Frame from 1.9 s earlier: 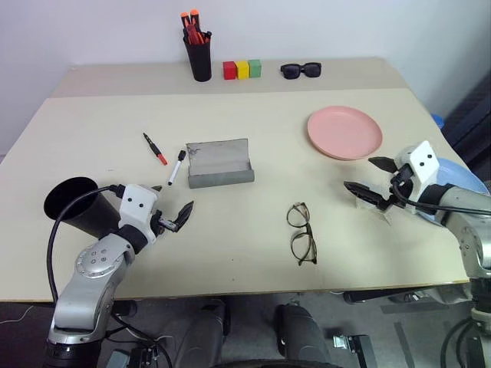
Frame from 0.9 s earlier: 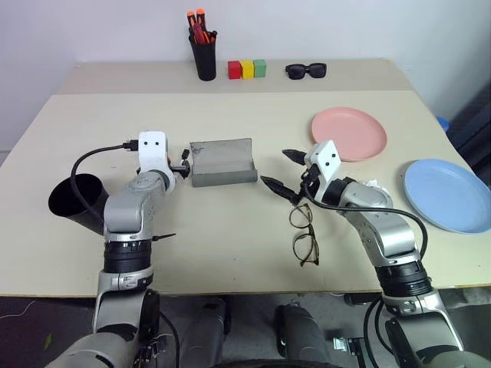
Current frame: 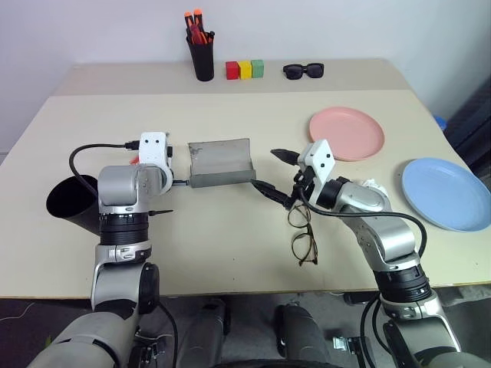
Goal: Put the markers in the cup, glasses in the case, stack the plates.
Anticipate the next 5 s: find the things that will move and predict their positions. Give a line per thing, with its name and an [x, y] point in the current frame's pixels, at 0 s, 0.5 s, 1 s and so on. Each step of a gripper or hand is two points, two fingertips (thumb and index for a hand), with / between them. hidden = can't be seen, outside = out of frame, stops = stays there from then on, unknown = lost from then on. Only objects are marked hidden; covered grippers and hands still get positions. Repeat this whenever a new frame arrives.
white marker with black cap: hidden [140, 84] [31, 71] [18, 150] [29, 156] [39, 159] hidden [80, 210] stops
black marker with red cap: [150, 151] [152, 149] [153, 149] [153, 149] [153, 149] [153, 149] [153, 149] [153, 149] [153, 149] [150, 139] [142, 116]
left gripper: [157, 163]/[172, 163] [145, 116]/[153, 113] [41, 97]/[52, 94] [29, 169]/[39, 166] [40, 176]/[50, 172] [50, 179]/[59, 175] [48, 181]/[68, 174] [62, 146]/[90, 140] [114, 140]/[142, 133] [145, 150]/[165, 140] [142, 129]/[156, 122]
right gripper: [270, 151]/[250, 180] [263, 150]/[243, 179] [256, 143]/[236, 173] [237, 140]/[219, 172] [231, 152]/[217, 187] [227, 160]/[215, 198] [226, 162]/[215, 201] [227, 157]/[214, 195] [231, 143]/[215, 179] [234, 138]/[216, 172] [236, 141]/[218, 174]

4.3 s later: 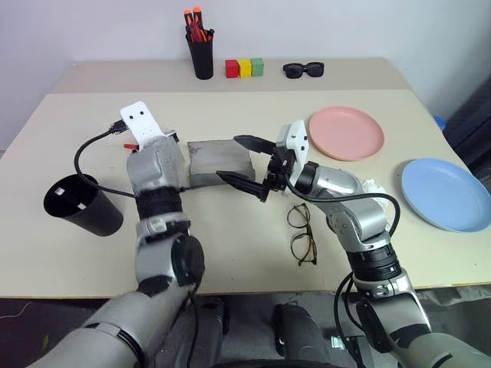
black marker with red cap: [153, 149] [145, 125] [137, 102] [93, 54] [20, 94] [23, 154] [41, 162] [67, 173] [95, 202] stops
left gripper: [146, 159]/[169, 147] [143, 138]/[160, 130] [140, 117]/[150, 112] [100, 74]/[108, 71] [35, 125]/[46, 122] [36, 181]/[47, 177] [48, 188]/[61, 184] [45, 188]/[66, 180] [65, 177]/[91, 172] [175, 161]/[206, 170] [206, 165]/[219, 183]
right gripper: [233, 137]/[216, 172] [235, 140]/[217, 174] [237, 142]/[219, 175] [240, 143]/[222, 176] [240, 143]/[222, 177] [231, 147]/[216, 182] [226, 154]/[215, 192] [226, 156]/[215, 194] [232, 154]/[220, 191] [257, 152]/[245, 188] [271, 176]/[261, 213]

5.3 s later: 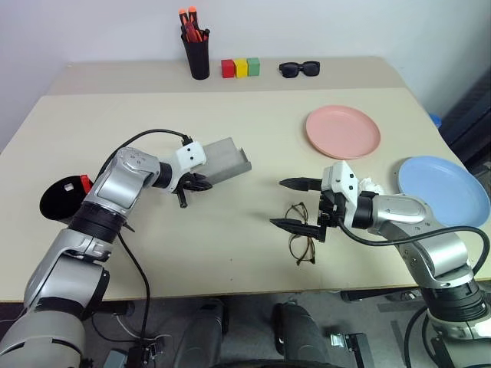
gray glasses case: [215, 164] [223, 182] [231, 200] [231, 200] [231, 200] [231, 200] [232, 200] [235, 201] [238, 202] [236, 203] [236, 209]
tortoiseshell eyeglasses: [303, 234] [303, 234] [303, 234] [303, 234] [303, 231] [259, 201] [232, 195] [235, 201] [239, 207] [238, 209] hidden
left gripper: [206, 177]/[213, 186] [219, 189]/[224, 204] [231, 201]/[235, 222] [218, 235]/[224, 257] [212, 244]/[219, 266] [203, 236]/[214, 254] [195, 219]/[207, 232] [204, 183]/[212, 192] [213, 148]/[218, 151] [223, 157]/[226, 160] [229, 192]/[232, 195]
right gripper: [278, 182]/[269, 220] [301, 197]/[287, 225] [323, 212]/[305, 231] [306, 224]/[300, 229] [305, 226]/[303, 228] [262, 198]/[260, 202] [238, 189]/[236, 197] [252, 185]/[248, 201] [265, 182]/[261, 206] [288, 177]/[280, 201] [316, 154]/[303, 174]

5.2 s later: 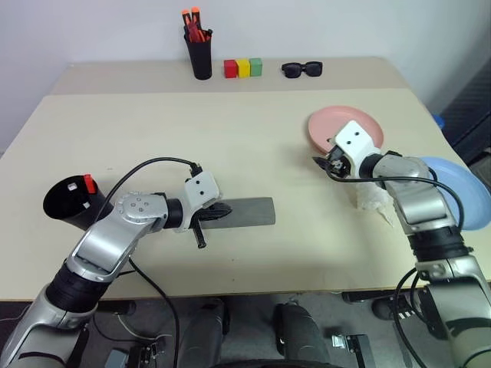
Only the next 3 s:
pink plate: [345, 133] [363, 123] [390, 124] [432, 173] [452, 194] stops
crumpled white tissue: [374, 198] [374, 198] [374, 198] [374, 198] [376, 198] [384, 194] [416, 190]
left gripper: [230, 207]/[232, 210] [244, 202]/[247, 204] [260, 204]/[262, 207] [281, 213]/[283, 216] [287, 217]/[289, 220] stops
right gripper: [328, 140]/[312, 158] [347, 142]/[338, 153] [373, 146]/[367, 156] [422, 172]/[405, 196] [406, 177]/[382, 201] [389, 185]/[376, 196] [425, 184]/[416, 189]
human hand: outside outside [476, 109]/[472, 116] [469, 114]/[466, 120] stops

